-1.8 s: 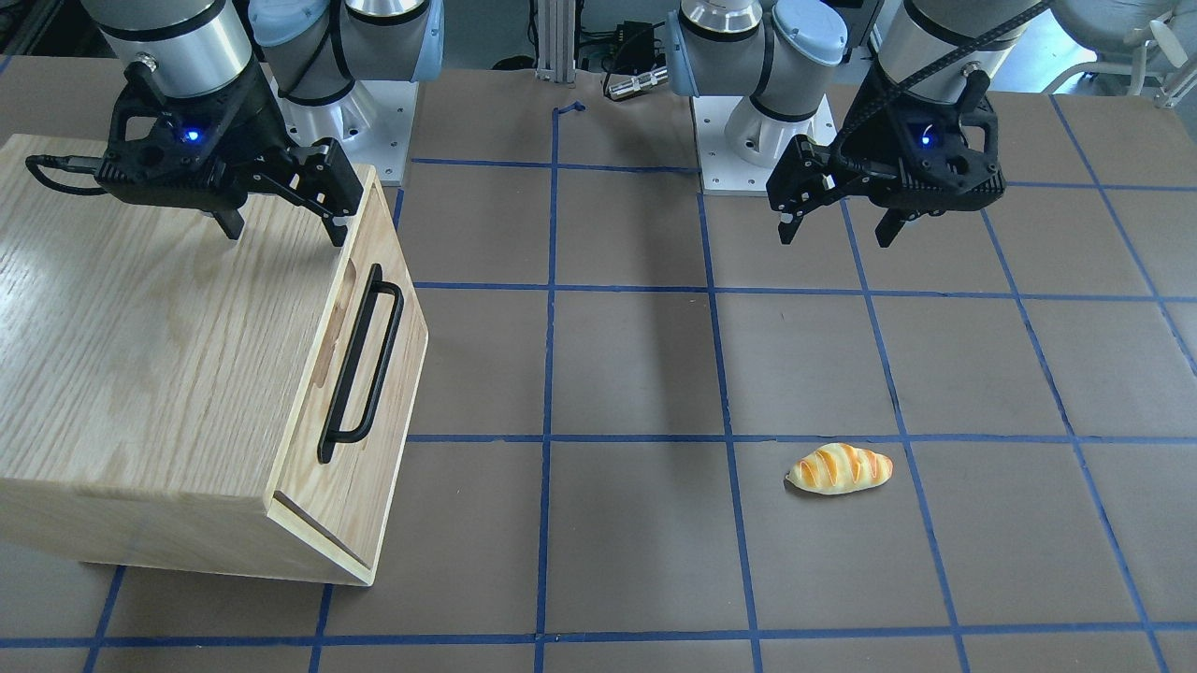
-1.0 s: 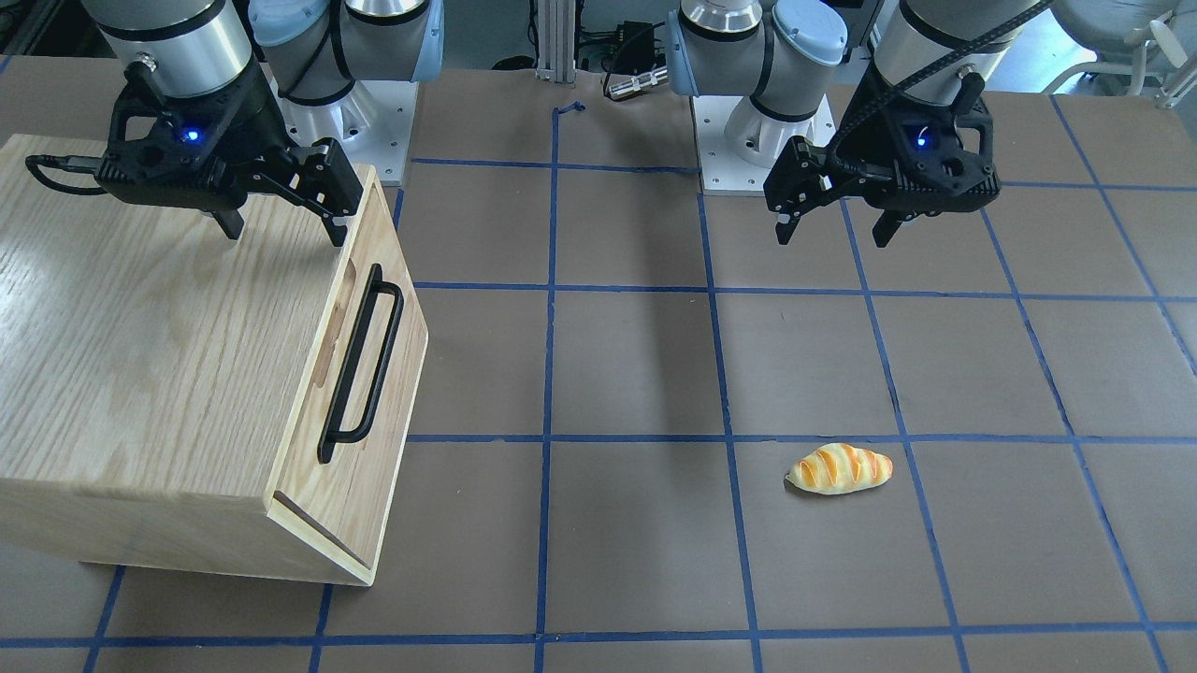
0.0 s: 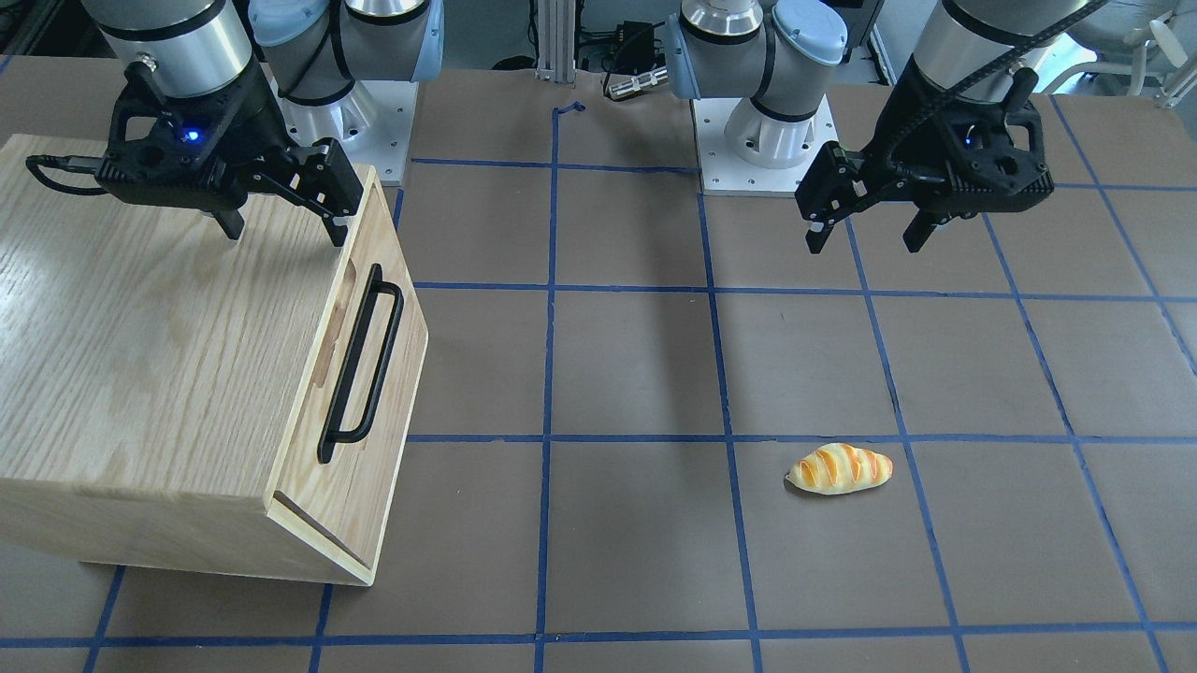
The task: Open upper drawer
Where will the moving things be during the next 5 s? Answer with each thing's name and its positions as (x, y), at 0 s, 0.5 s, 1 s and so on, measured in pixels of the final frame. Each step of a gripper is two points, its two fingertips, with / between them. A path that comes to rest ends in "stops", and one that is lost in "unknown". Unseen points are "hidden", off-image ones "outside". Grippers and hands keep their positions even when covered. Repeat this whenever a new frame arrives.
robot's left gripper: (904, 246)/(815, 248) (908, 267)/(820, 269) (847, 311)/(759, 306) (721, 331)/(632, 329) (631, 349)/(542, 347) (552, 364)/(461, 358) (506, 367)/(416, 359) (485, 358)/(395, 353) (470, 354)/(380, 350) stops

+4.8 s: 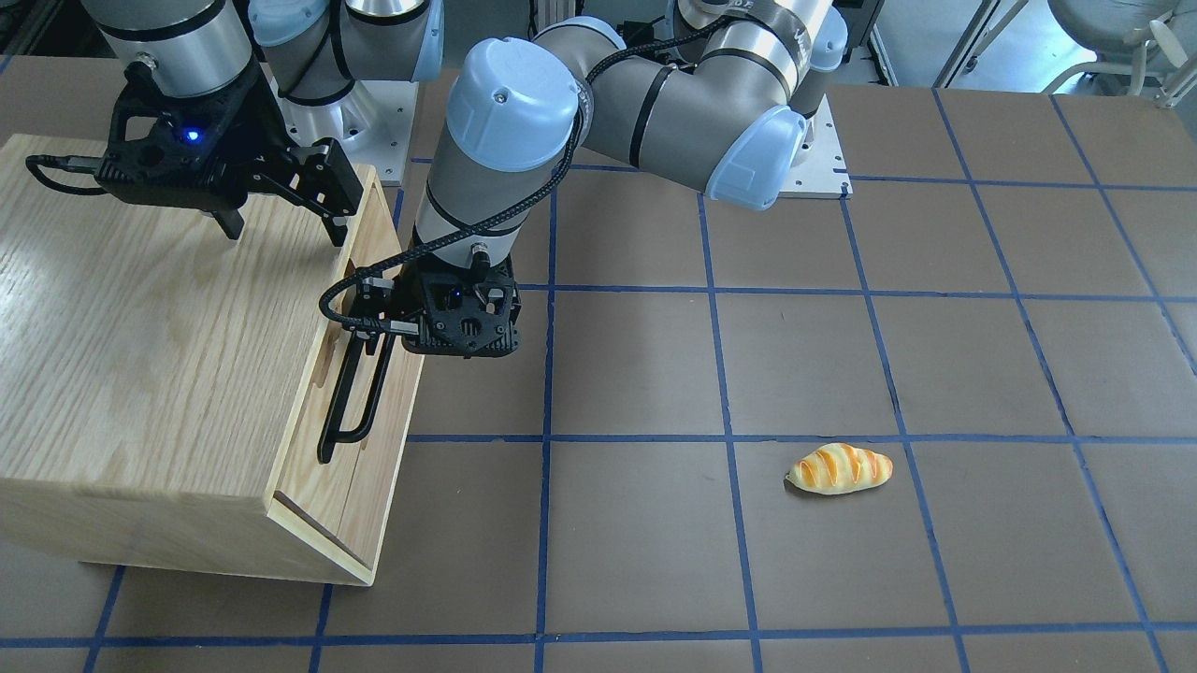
upper wooden drawer with black handle: (208, 372) (210, 372) (213, 372) (225, 372) (241, 372) (258, 372) (282, 372) (310, 372) (346, 373) (375, 374) (395, 374)
robot's left gripper: (462, 353)/(374, 351) (465, 360)/(378, 359) (469, 362)/(382, 361) (483, 368)/(396, 367) (495, 366)/(408, 366) (512, 374)/(425, 374) (536, 384)/(448, 384) (562, 391)/(474, 394) (595, 401)/(507, 403) (621, 409)/(534, 412) (641, 411)/(554, 414)

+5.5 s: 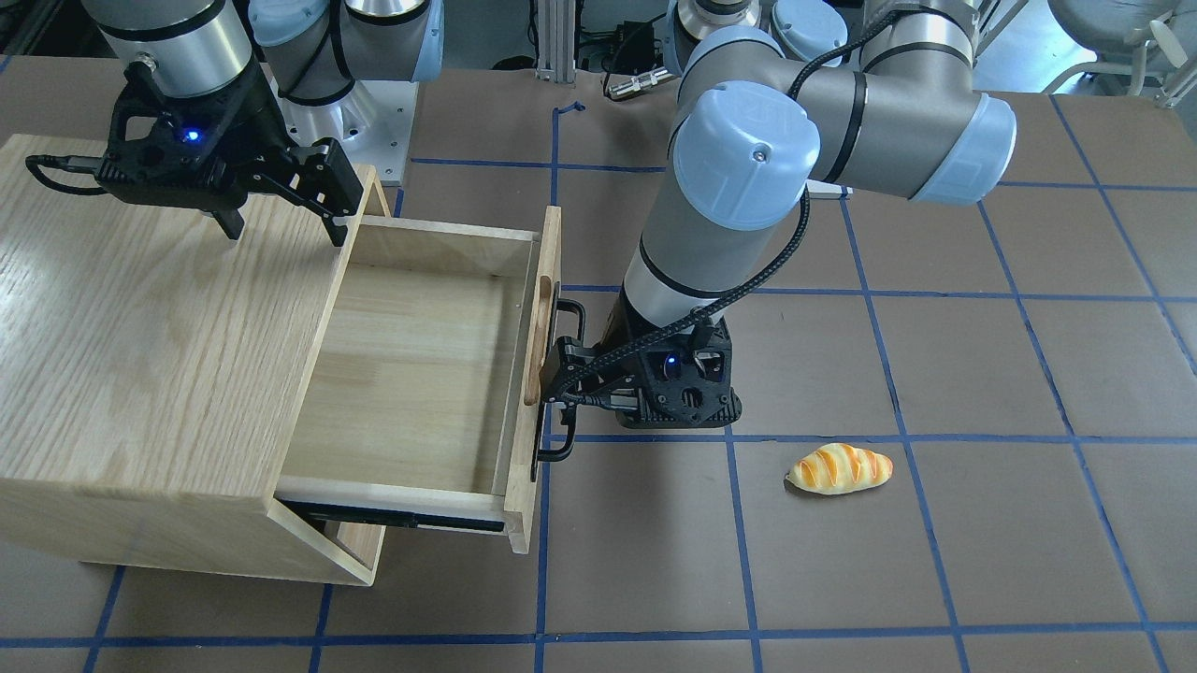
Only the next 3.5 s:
robot's left gripper: (657, 416)/(570, 419) (672, 422)/(585, 425) (681, 413)/(593, 416) (750, 380)/(661, 390) (876, 329)/(787, 345) (905, 280)/(815, 292) (881, 264)/(793, 270) (881, 262)/(793, 267)

